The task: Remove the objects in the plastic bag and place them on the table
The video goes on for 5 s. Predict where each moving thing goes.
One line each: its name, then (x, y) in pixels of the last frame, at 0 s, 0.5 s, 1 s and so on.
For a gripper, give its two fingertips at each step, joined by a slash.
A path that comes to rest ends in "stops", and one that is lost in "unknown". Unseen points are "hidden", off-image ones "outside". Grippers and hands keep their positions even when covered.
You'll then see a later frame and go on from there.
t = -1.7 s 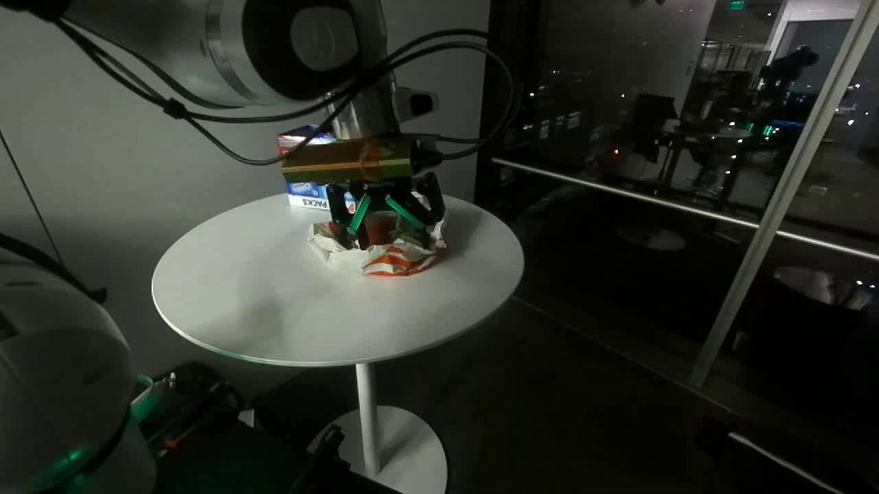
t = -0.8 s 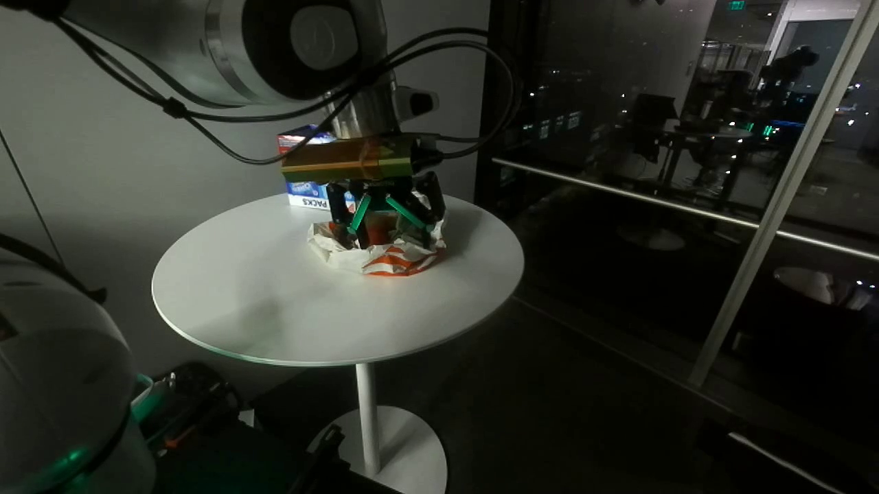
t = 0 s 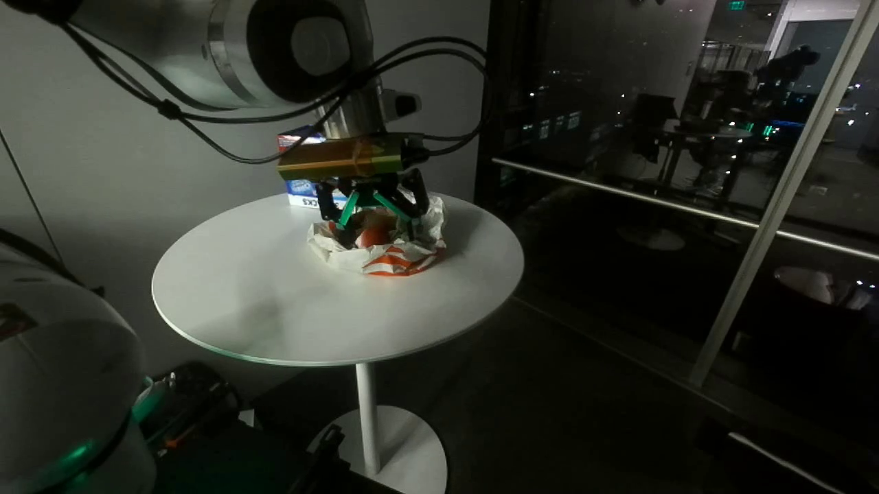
red radish plush with green leaves: (390, 231) (390, 231) (390, 231) (390, 231) (391, 232) (392, 233) (392, 234) (381, 232) (344, 224) (308, 215) (269, 228)
gripper: (412, 237)/(358, 241) (372, 211)/(326, 221) (372, 210)/(334, 220) (393, 215)/(359, 224) (408, 229)/(374, 234) (396, 239)/(359, 237) (405, 247)/(370, 250) (394, 253)/(377, 254) (386, 242)/(381, 242) (328, 204)/(323, 205) (255, 224)/(250, 225)

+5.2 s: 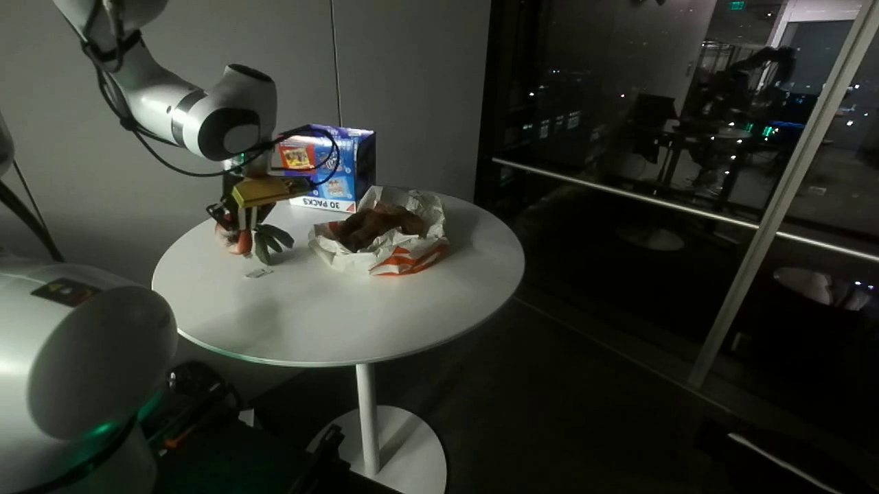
gripper: (245, 239)/(239, 241) (260, 247)/(233, 256) (280, 228)/(244, 242) (284, 224)/(247, 236) (326, 195)/(294, 208) (366, 185)/(334, 194) (382, 204)/(350, 210) (394, 213)/(362, 217) (385, 215)/(351, 213) (393, 220)/(360, 224) (383, 227)/(357, 231)

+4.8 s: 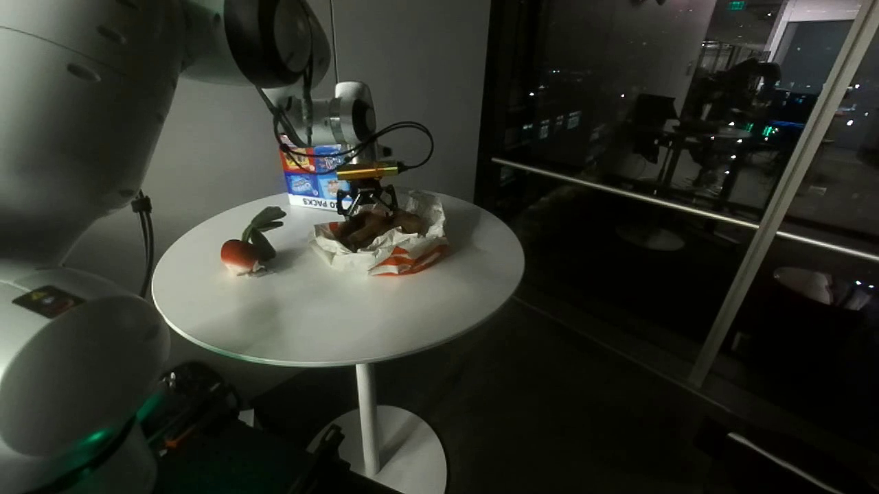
brown plush animal: (376, 226) (370, 226) (366, 217) (335, 184) (284, 191) (256, 226) (255, 235) stops
gripper: (388, 225)/(355, 229) (378, 226)/(363, 229) (372, 219)/(368, 220) (352, 172)/(349, 174) (277, 181)/(273, 183) (268, 235)/(256, 237) (270, 236)/(253, 239) (270, 188)/(237, 196) (313, 142)/(281, 150) (377, 136)/(347, 145) (415, 164)/(387, 171)

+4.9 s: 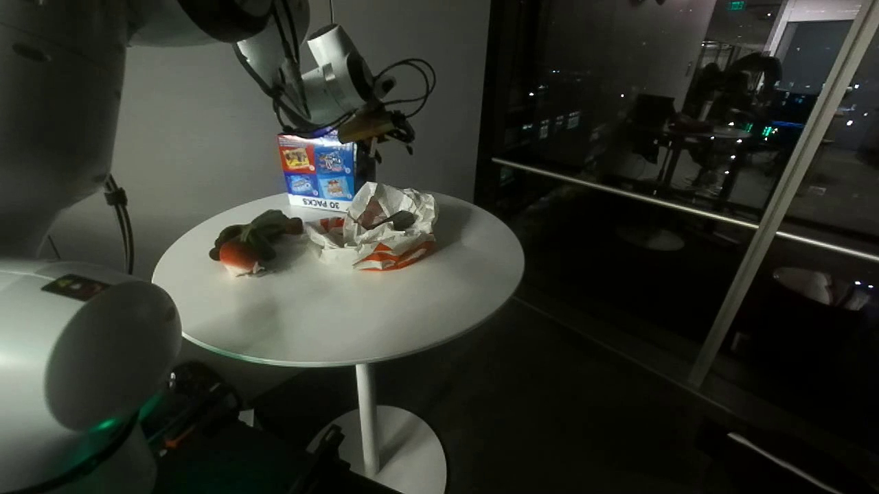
dark rectangular eraser: (398, 222) (398, 222) (398, 222) (398, 222) (398, 223) (395, 216) (388, 200) (375, 185) (347, 200) (324, 223) (319, 266)
gripper: (410, 152)/(382, 161) (408, 187)/(380, 189) (404, 190)/(376, 190) (404, 209)/(377, 209) (411, 220)/(384, 221) (408, 227)/(392, 227) (405, 208)/(389, 208) (392, 184)/(374, 185) (352, 194)/(330, 195) (339, 229)/(314, 231) (333, 275)/(308, 277)

